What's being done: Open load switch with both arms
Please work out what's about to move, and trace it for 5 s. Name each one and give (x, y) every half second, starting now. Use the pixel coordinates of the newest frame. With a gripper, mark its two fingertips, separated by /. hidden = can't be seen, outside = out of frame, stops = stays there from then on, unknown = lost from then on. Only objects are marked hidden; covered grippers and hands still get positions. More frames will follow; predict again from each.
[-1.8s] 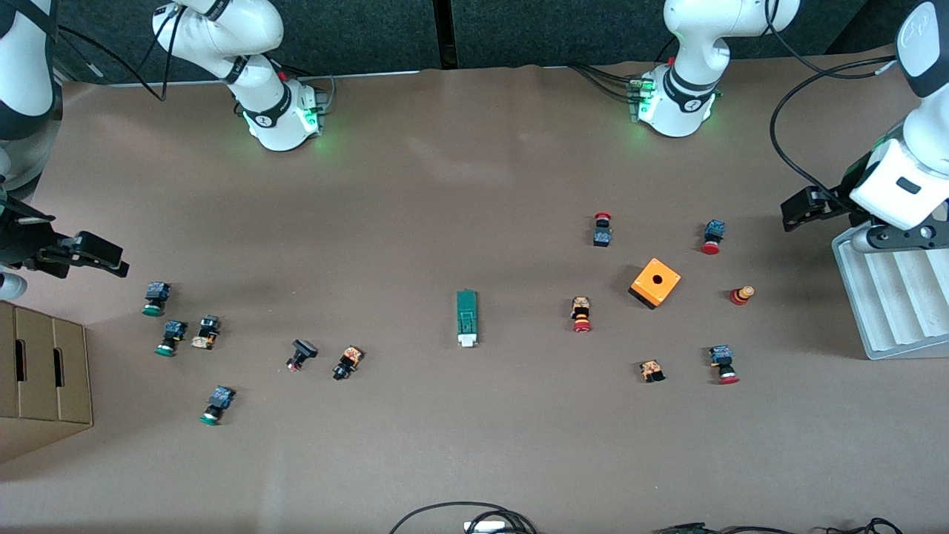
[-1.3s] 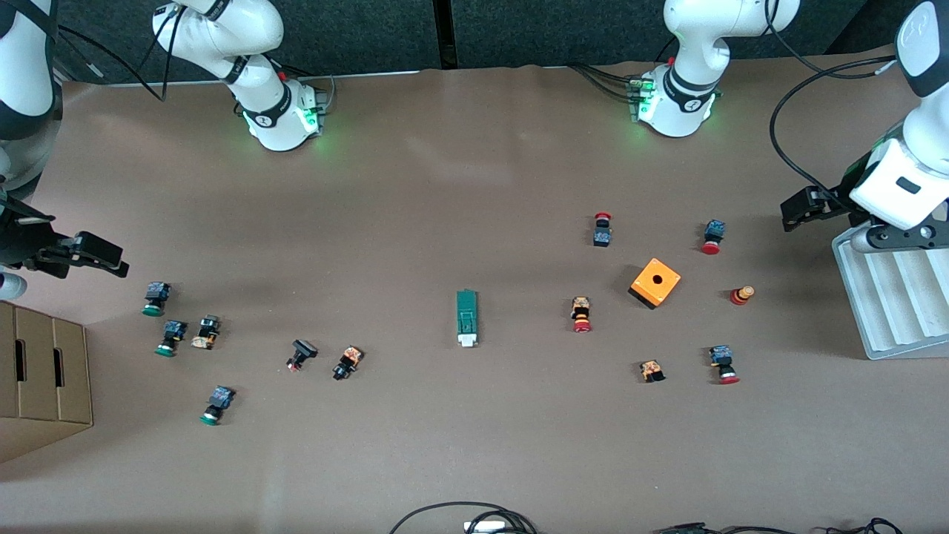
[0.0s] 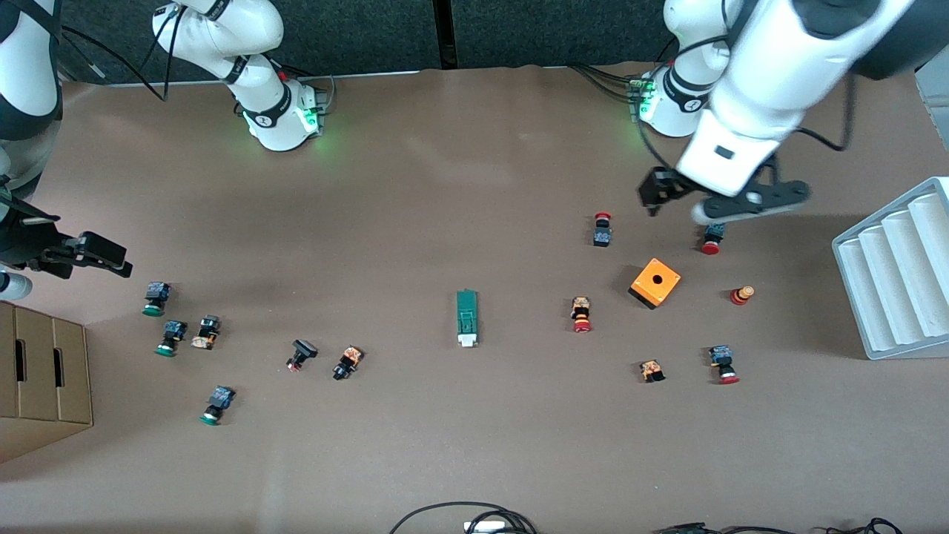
robot's left gripper: (650, 212)/(707, 202) (574, 221)/(628, 208) (512, 231)/(562, 217) (469, 247)/(514, 233) (452, 276)/(494, 270) (449, 287)/(488, 286) (446, 299)/(481, 297) (451, 306)/(479, 305) stops
robot's right gripper: (72, 275)/(127, 274) (77, 278)/(132, 277) (78, 293)/(133, 291) (85, 292)/(140, 290) (140, 299)/(193, 293) (176, 304)/(222, 305) (258, 307)/(301, 322) (336, 321)/(369, 349) (411, 318)/(430, 356) (449, 318)/(454, 359) (466, 318)/(468, 356)

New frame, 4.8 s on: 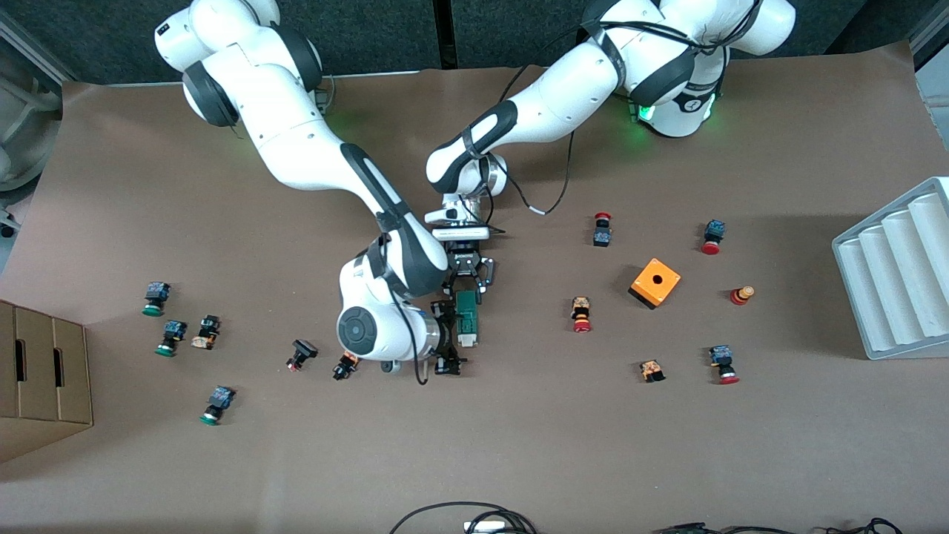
robot's right gripper: (459, 319)/(462, 358) (469, 319)/(471, 353) (469, 322)/(471, 350) (471, 327)/(472, 346) (472, 328)/(473, 344) (471, 327)/(472, 343) (470, 325)/(471, 341) (470, 318)/(471, 335) (471, 310)/(472, 327) (470, 304)/(472, 321) (466, 299)/(468, 316)

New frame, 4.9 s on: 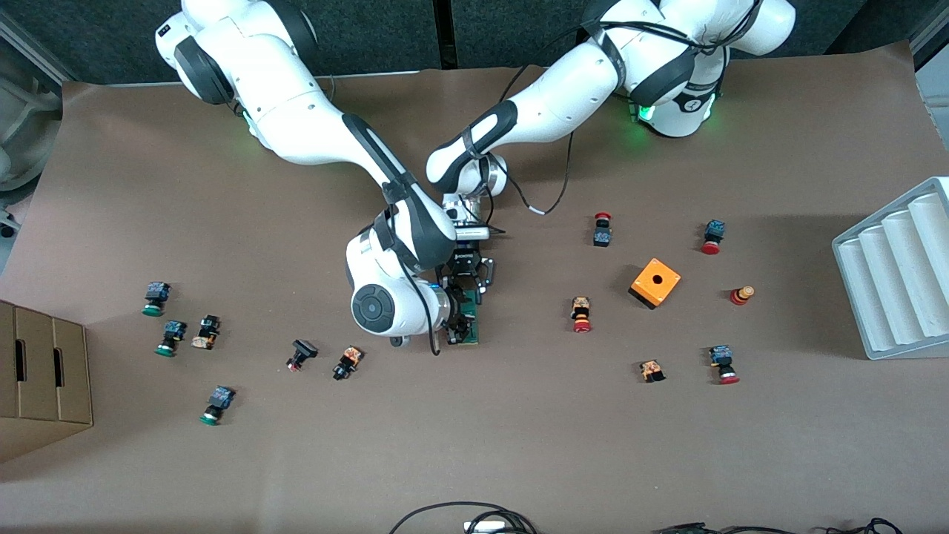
robot's left gripper: (452, 307)/(477, 306) (452, 307)/(477, 306) (452, 307)/(477, 306) (452, 307)/(477, 306) (452, 307)/(477, 306) (452, 307)/(477, 306) (446, 304)/(482, 303) (444, 303)/(481, 301) (439, 298)/(477, 295) (443, 296)/(481, 295) (449, 280)/(486, 284)
robot's right gripper: (466, 299)/(469, 316) (466, 295)/(469, 311) (462, 290)/(465, 307) (461, 288)/(465, 304) (464, 287)/(467, 303) (455, 286)/(463, 316) (386, 288)/(413, 323) (256, 276)/(298, 295) (132, 257)/(184, 255) (101, 245)/(155, 242) (89, 246)/(144, 244)

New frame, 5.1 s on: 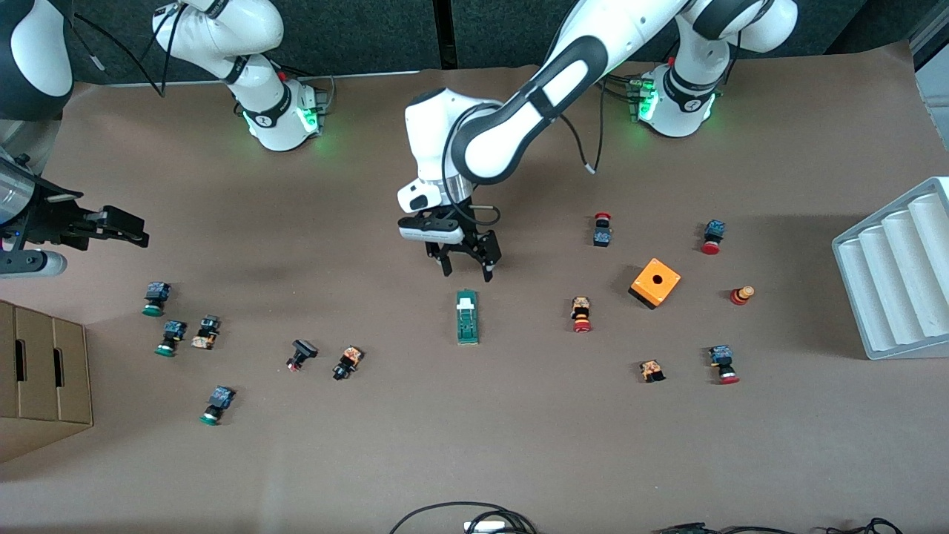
robot's left gripper: (449, 275)/(486, 280) (471, 265)/(512, 275) (496, 249)/(542, 261) (563, 255)/(618, 271) (673, 251)/(737, 266) (676, 245)/(740, 261) (702, 251)/(766, 265) (721, 251)/(784, 264) (775, 241)/(838, 245) (768, 232)/(829, 235) (772, 233)/(833, 235)

